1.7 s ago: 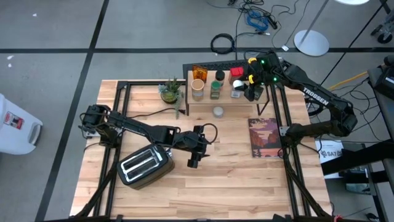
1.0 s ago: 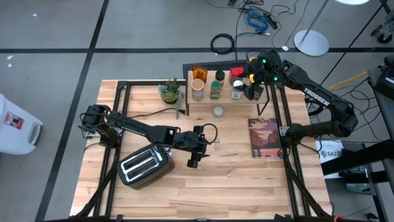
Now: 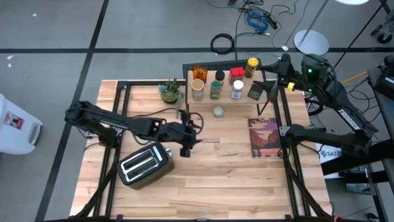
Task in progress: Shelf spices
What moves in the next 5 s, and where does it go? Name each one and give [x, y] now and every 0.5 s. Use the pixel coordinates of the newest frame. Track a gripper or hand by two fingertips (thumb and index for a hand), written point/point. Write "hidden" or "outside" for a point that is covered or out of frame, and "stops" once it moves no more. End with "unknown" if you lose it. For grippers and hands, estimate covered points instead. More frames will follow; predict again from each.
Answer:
robot's left gripper: [203, 129]/[203, 140] [180, 108]/[182, 120] [159, 95]/[163, 107] [147, 95]/[151, 107] [140, 96]/[145, 107] [143, 100]/[146, 111] [151, 107]/[154, 117] [151, 107]/[154, 117] [153, 109]/[156, 119] [154, 110]/[156, 121] [156, 113]/[158, 124]
robot's right gripper: [253, 81]/[258, 69] [258, 88]/[261, 75] [266, 94]/[269, 80] [273, 101]/[275, 87] [276, 103]/[279, 89] [265, 108]/[267, 95] [262, 111]/[263, 98] [257, 113]/[257, 101] [260, 116]/[260, 104] [260, 116]/[260, 104] [256, 118]/[256, 106]

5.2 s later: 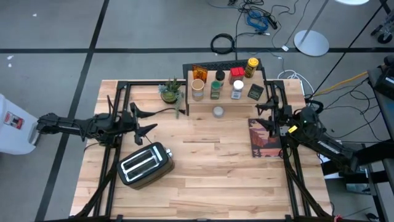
robot's left gripper: [157, 114]/[158, 125] [153, 112]/[155, 123] [153, 112]/[155, 123] [139, 102]/[142, 113] [143, 106]/[147, 116] stops
robot's right gripper: [255, 118]/[255, 106] [255, 118]/[255, 106] [254, 118]/[254, 107] [262, 117]/[262, 105] [258, 118]/[258, 107] [256, 119]/[256, 109] [250, 118]/[252, 108] [249, 123]/[249, 113] stops

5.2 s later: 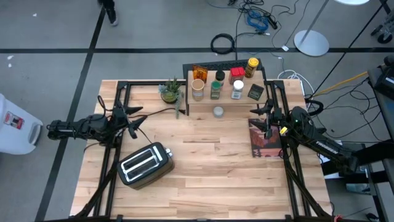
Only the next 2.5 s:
human hand: outside outside outside [28, 111]/[34, 116] [29, 157]/[30, 166] [30, 194]/[27, 207]

